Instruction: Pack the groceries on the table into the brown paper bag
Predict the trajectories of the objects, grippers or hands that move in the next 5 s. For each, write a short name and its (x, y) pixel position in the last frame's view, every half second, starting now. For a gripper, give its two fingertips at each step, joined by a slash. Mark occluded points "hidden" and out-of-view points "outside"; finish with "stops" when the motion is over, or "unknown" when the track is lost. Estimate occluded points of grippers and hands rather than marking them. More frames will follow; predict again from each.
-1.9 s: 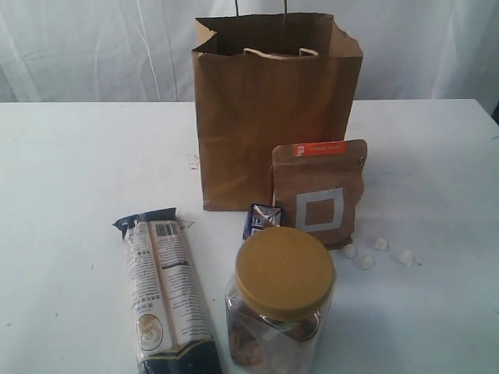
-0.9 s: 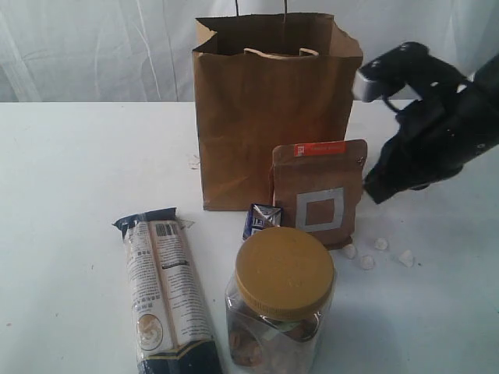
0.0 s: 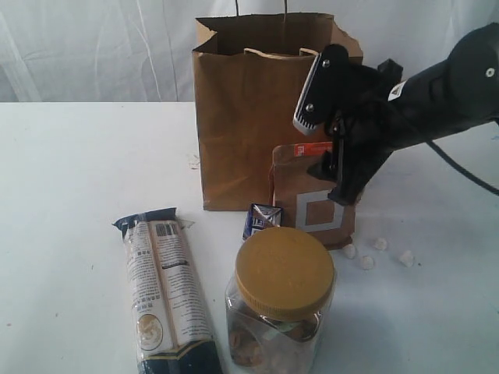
brown pouch with orange label: (318, 195) (314, 205) (315, 204) (316, 203) (318, 191) (321, 145) hidden hidden hidden hidden (274, 12)
small white lump: (349, 251) (351, 258) (351, 260) stops
robot's right gripper: (313, 173)/(334, 123) (316, 214)/(329, 176) (309, 209)/(330, 163) (306, 222)/(331, 181) (309, 218)/(327, 193) (329, 145)/(354, 116) outside outside outside (266, 13)/outside (287, 23)/(310, 0)

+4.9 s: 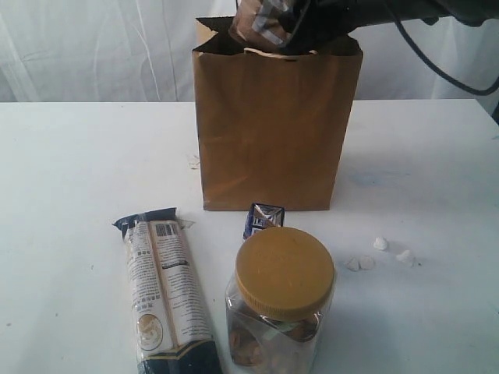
brown pouch with orange label: (273, 8) (278, 27) (267, 60) stops
robot's right gripper: (284, 22)/outside (286, 39)/(308, 16) (283, 47)/(311, 15) outside outside outside outside outside outside outside outside

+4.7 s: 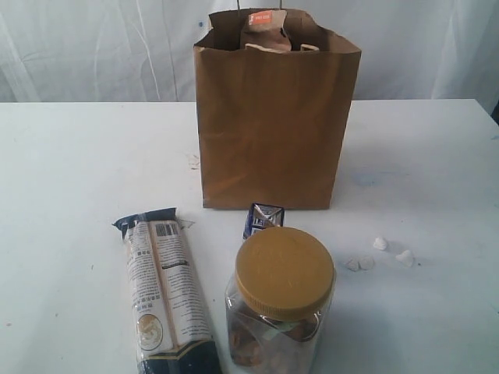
clear jar with gold lid: (281, 308) (281, 308) (281, 308) (281, 308) (281, 308) (281, 308) (281, 308) (281, 308) (281, 308) (283, 308) (294, 313)
robot's left gripper: outside outside outside outside outside outside (99, 198)/(102, 200) (111, 199)/(175, 219) (196, 251)/(211, 329) (214, 244)/(223, 327) (272, 247)/(267, 343)

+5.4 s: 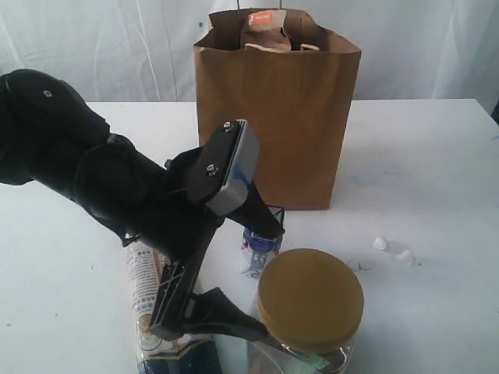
clear jar with gold lid: (306, 322) (310, 322) (319, 323) (334, 325) (341, 322) (365, 318) (373, 317) (375, 314) stops
robot's left gripper: (276, 234)/(270, 330) (255, 265)/(222, 362) (282, 266)/(264, 357) (307, 280)/(302, 366) (306, 288)/(308, 366) (328, 281)/(336, 351) (334, 286)/(343, 355) (339, 281)/(354, 345) (293, 300)/(301, 372) (249, 259)/(273, 340) (268, 257)/(303, 342)

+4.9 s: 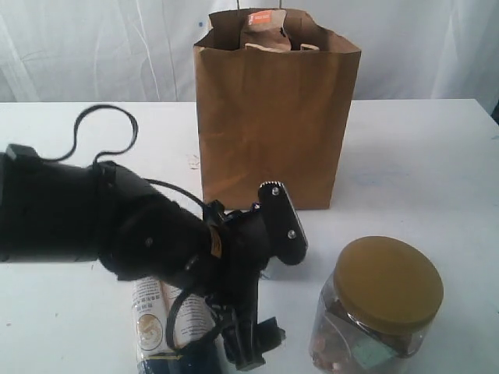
clear jar with gold lid: (376, 311) (376, 311) (376, 311) (376, 311) (376, 311) (372, 308) (366, 304) (365, 290) (366, 288) (371, 285) (371, 284)
small blue and white carton: (263, 241) (263, 241) (263, 241) (263, 241) (263, 241) (263, 241) (263, 241) (263, 241) (263, 241) hidden (263, 225)
robot's left gripper: (253, 254)/(289, 334) (286, 261)/(322, 355) (315, 288)/outside (302, 253)/(331, 335) (288, 242)/(312, 326) (294, 227)/(316, 314) (294, 223)/(319, 309) (301, 211)/(329, 296) (295, 250)/(314, 332) (317, 242)/(333, 319) (346, 245)/(359, 323)
robot's right gripper: outside outside outside outside (412, 358)/(412, 358) (441, 324)/(441, 324) outside (444, 309)/(444, 309) (442, 303)/(442, 304) (431, 324)/(431, 324) (418, 274)/(418, 274)

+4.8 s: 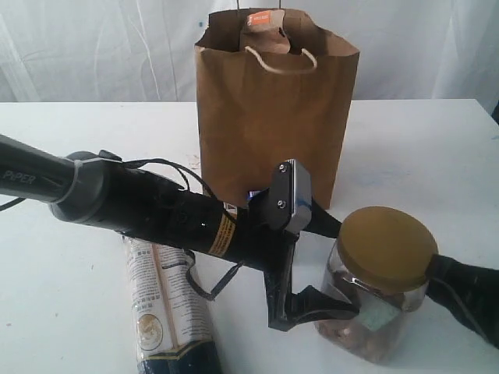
clear jar with gold lid: (376, 284) (365, 284) (371, 286) (374, 269) (374, 225) (382, 160) (300, 4) hidden (313, 2) (301, 2) (292, 2)
robot's left gripper: (349, 240)/(364, 318) (343, 259)/(350, 340) (333, 247)/(350, 321) (349, 265)/(361, 337) (348, 260)/(364, 330) (346, 121)/(388, 189) outside/(308, 19) outside outside/(321, 11) outside/(312, 7) outside/(299, 11)
robot's right gripper: (426, 291)/(426, 291) (403, 261)/(404, 261) (437, 235)/(437, 235) (467, 221)/(468, 221) (471, 242)/(471, 242) outside (497, 224)/(497, 224) (496, 226)/(496, 226) (493, 229)/(493, 229) stops

